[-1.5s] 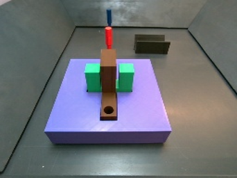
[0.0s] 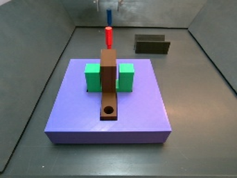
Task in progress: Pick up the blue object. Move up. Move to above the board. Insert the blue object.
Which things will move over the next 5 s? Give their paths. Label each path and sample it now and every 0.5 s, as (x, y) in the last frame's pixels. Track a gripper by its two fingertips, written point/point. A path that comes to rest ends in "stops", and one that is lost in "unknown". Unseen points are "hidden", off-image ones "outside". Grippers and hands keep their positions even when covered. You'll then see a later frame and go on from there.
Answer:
blue hexagonal peg: (109, 21) (109, 21) (107, 21) (107, 21) (107, 20) (106, 12) hidden hidden hidden hidden hidden
gripper: (118, 11)/(99, 10) (117, 19)/(98, 18) (110, 19)/(102, 19) (111, 20)/(102, 19) (111, 19)/(103, 19) (111, 10)/(102, 10) outside outside outside outside outside

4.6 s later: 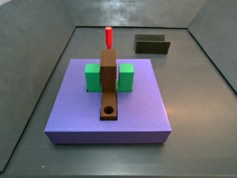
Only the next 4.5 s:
blue hexagonal peg: hidden hidden hidden (112, 35) (110, 56) (112, 72) (112, 78) (111, 83) (111, 89) (110, 92)
gripper: outside outside outside (125, 31)/(98, 30) (122, 55)/(97, 54) (123, 72)/(99, 70) (122, 78)/(99, 76) (123, 85)/(101, 83) (120, 88)/(99, 86) (122, 94)/(101, 91)

